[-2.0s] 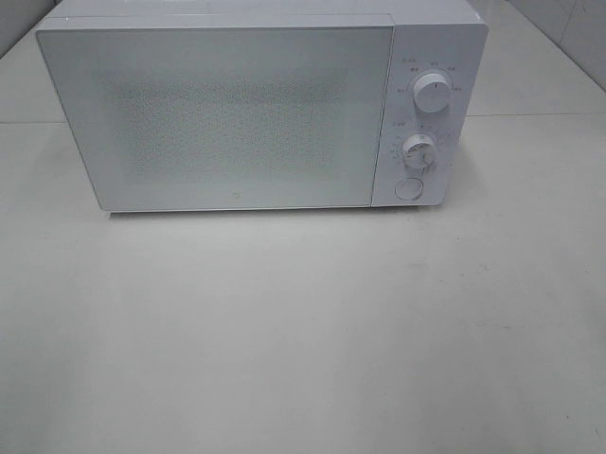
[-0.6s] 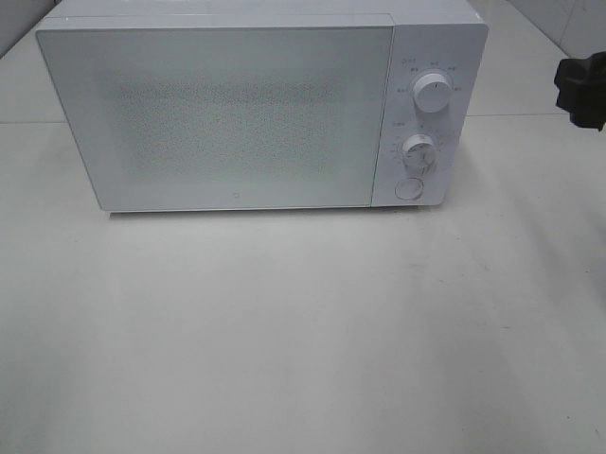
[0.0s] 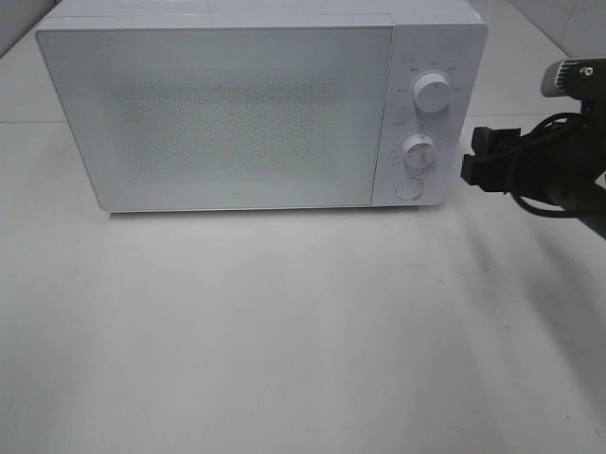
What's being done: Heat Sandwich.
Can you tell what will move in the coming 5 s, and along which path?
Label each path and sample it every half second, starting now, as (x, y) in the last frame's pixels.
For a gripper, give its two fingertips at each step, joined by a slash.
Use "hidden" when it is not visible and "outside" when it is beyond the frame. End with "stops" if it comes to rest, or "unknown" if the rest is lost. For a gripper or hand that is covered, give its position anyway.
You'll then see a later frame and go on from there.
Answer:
right gripper: (464, 170)/(476, 138) (413, 220)/(429, 186) (386, 245)/(404, 212) (395, 234)/(403, 203) (420, 231)/(415, 187) (434, 231)/(436, 190) (434, 212)/(434, 204) (428, 186)/(428, 179) (420, 188)/(420, 181) (412, 191)/(412, 184) (405, 192)/(405, 185)

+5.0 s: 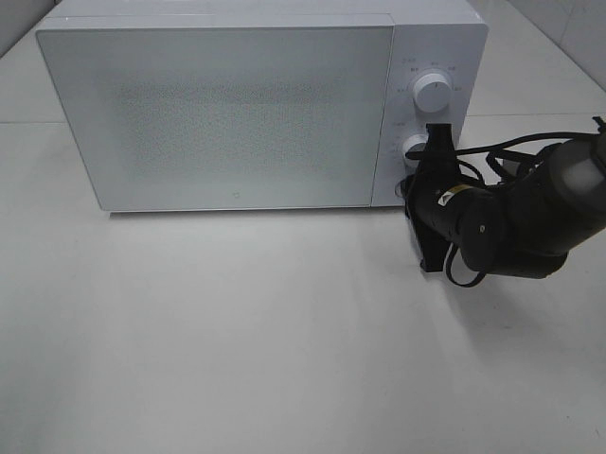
white microwave door: (225, 116) (225, 118) (209, 146) (169, 197) (144, 216) stops
right gripper: (405, 192)/(405, 185) (403, 192)/(403, 185) (402, 192)/(402, 185) (402, 192)/(402, 185) (405, 194)/(405, 187) (411, 198)/(411, 191) (418, 201)/(418, 196) (432, 223)/(432, 217) (446, 244)/(446, 238) (452, 261)/(452, 255) (456, 272)/(456, 264)

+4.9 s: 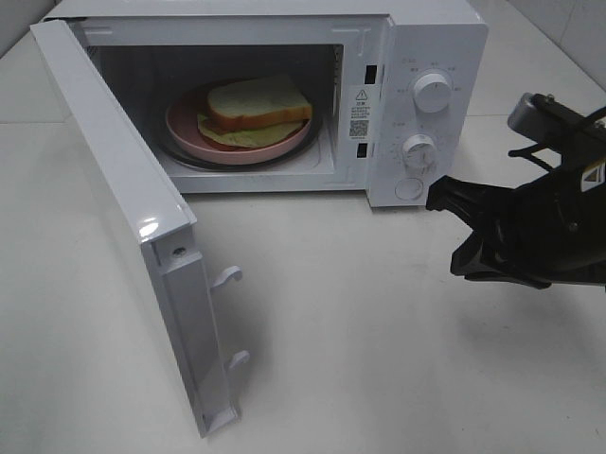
right gripper: (453, 273)/(453, 266) (472, 266)/(468, 256) (491, 264)/(485, 254) (503, 270)/(497, 261) (515, 277)/(511, 270) (493, 262)/(491, 255) (413, 213)/(411, 206) (347, 185)/(346, 179) (311, 181)/(310, 168) (275, 177)/(275, 157) (251, 173)/(253, 150)

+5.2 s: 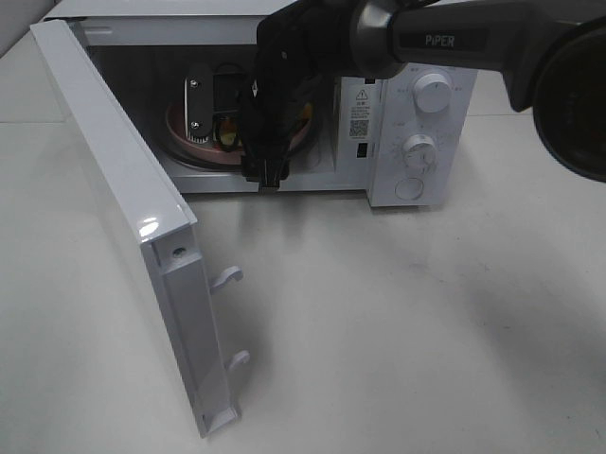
pink plate with sandwich: (240, 122) (240, 122) (251, 121) (250, 125) (241, 134) (232, 142) (247, 155) (267, 169) (288, 183) (325, 199) (385, 223)
right gripper: (245, 172)/(248, 149) (244, 166)/(246, 151) (250, 163)/(250, 155) (257, 166)/(257, 160) (264, 172)/(264, 166) (272, 178)/(272, 172) (296, 191)/(296, 184) (324, 206)/(324, 199) (352, 220)/(352, 213) (393, 255)/(394, 244) (452, 297)/(454, 284)

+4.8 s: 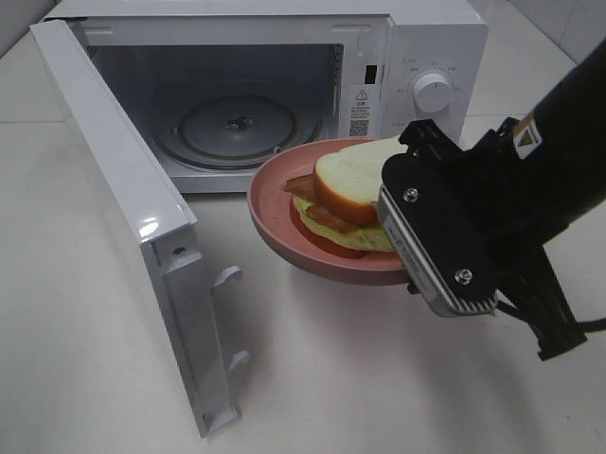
pink plate with sandwich: (349, 210) (437, 242) (502, 244) (567, 246) (604, 248) hidden hidden hidden hidden (604, 282) (604, 282)
right gripper: (419, 278)/(420, 265) (502, 326)/(504, 312) (542, 323)/(543, 309) (582, 319)/(582, 306) (604, 310)/(604, 299) (604, 295)/(604, 284) (604, 279)/(604, 269) (598, 279)/(600, 270) (584, 291)/(589, 282) (571, 302)/(578, 294) (557, 305)/(582, 292)

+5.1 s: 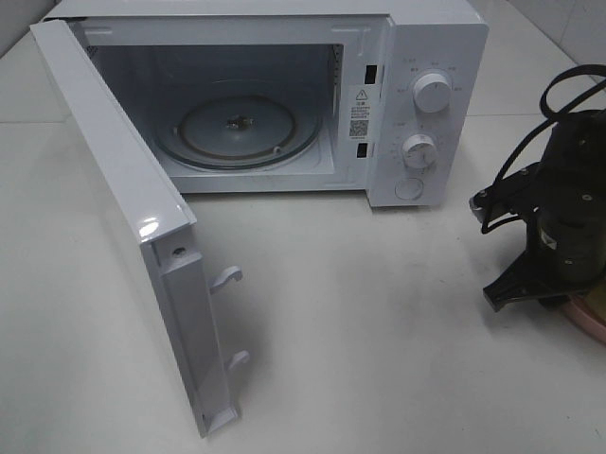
right gripper: (554, 305)/(583, 291) (546, 287)/(576, 274) (587, 274)/(604, 257) outside outside outside outside outside outside outside outside

